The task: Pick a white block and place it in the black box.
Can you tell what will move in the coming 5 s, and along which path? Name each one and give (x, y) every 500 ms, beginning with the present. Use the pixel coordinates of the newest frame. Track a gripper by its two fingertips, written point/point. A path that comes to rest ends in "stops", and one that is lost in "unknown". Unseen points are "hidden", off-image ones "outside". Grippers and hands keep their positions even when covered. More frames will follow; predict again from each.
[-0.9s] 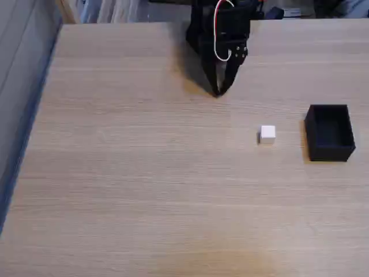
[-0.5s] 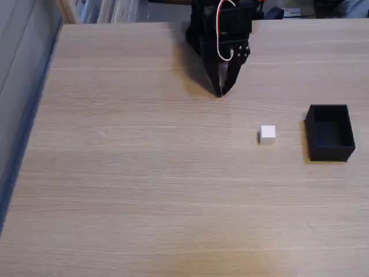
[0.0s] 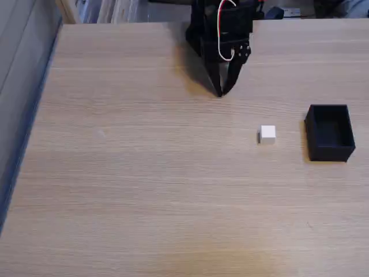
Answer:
white block: (268, 134) (268, 134) (268, 134) (268, 134) (268, 134) (268, 134) (268, 134) (268, 134) (268, 134) (258, 134) (261, 116)
gripper: (222, 94)/(222, 94) (221, 94)/(221, 94) (222, 95)/(222, 95) (246, 91)/(246, 90) (255, 105)/(258, 104) (269, 118)/(274, 117) (263, 127)/(297, 125) (255, 136)/(288, 136) (251, 138)/(283, 142) (251, 134)/(263, 136) (253, 116)/(263, 115)

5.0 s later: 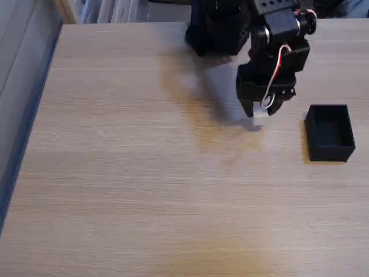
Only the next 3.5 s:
white block: (261, 116) (293, 77) (331, 85) (336, 121) (336, 144) stops
gripper: (253, 116)/(263, 115) (281, 77)/(290, 73) (322, 91)/(330, 86) (326, 123)/(336, 118) (308, 117)/(319, 113) (258, 99)/(258, 99) (224, 100)/(224, 100) (219, 94)/(219, 94)

